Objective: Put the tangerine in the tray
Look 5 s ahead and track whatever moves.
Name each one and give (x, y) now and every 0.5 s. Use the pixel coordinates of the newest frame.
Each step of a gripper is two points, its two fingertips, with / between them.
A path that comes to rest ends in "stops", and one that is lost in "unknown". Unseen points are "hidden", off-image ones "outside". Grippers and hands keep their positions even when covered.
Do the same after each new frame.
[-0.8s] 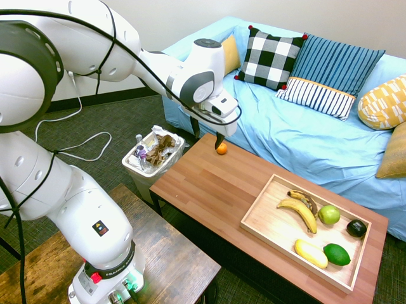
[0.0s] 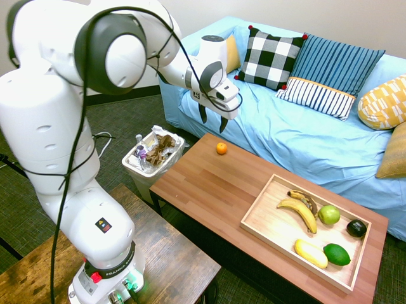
small orange tangerine: (221, 148) (221, 148) (221, 148) (221, 148) (221, 148) (221, 148) (224, 145) (245, 151) (267, 172) (268, 192) (269, 211)
robot gripper: (205, 123)/(221, 133) (211, 129)/(225, 138) (213, 135)/(226, 143) (214, 140)/(227, 147) (214, 142)/(227, 150) (216, 145)/(227, 152) (221, 142)/(228, 148) (242, 149)/(248, 155) (264, 171)/(271, 177) (265, 190)/(272, 197) (266, 208)/(273, 217)

